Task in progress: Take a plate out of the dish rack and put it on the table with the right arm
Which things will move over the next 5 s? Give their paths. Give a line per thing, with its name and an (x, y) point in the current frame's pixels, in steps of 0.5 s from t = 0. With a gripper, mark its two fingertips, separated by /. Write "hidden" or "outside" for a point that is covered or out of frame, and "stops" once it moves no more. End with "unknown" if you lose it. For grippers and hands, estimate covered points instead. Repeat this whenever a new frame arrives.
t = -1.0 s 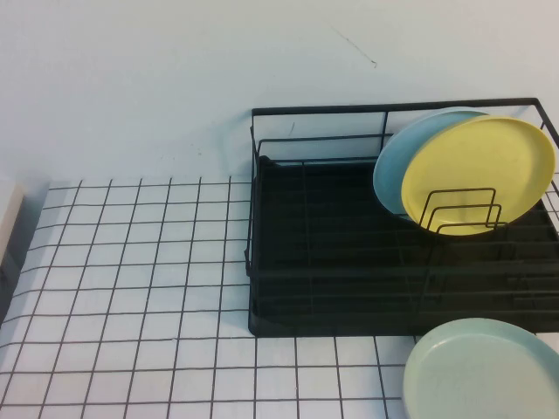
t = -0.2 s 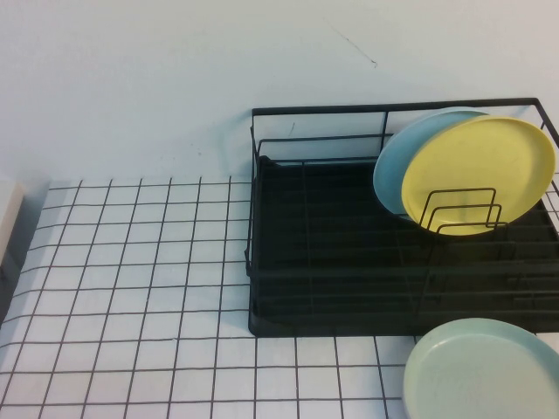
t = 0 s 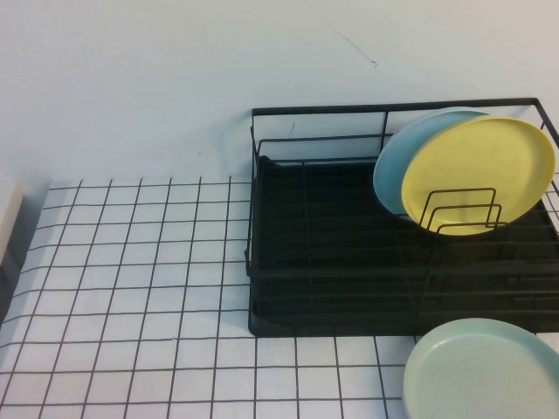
yellow plate: (479, 175) (479, 175) (479, 175) (479, 175) (479, 175) (479, 175) (477, 175) (471, 157) (472, 121) (464, 262) (484, 332)
robot gripper: outside outside outside outside outside outside (523, 145)/(542, 173) (522, 122)/(533, 143) (545, 87)/(550, 99) (539, 200)/(545, 212) outside

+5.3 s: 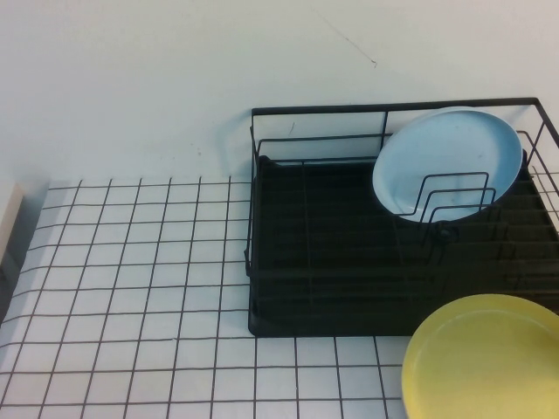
yellow plate: (496, 375) (492, 384) stops

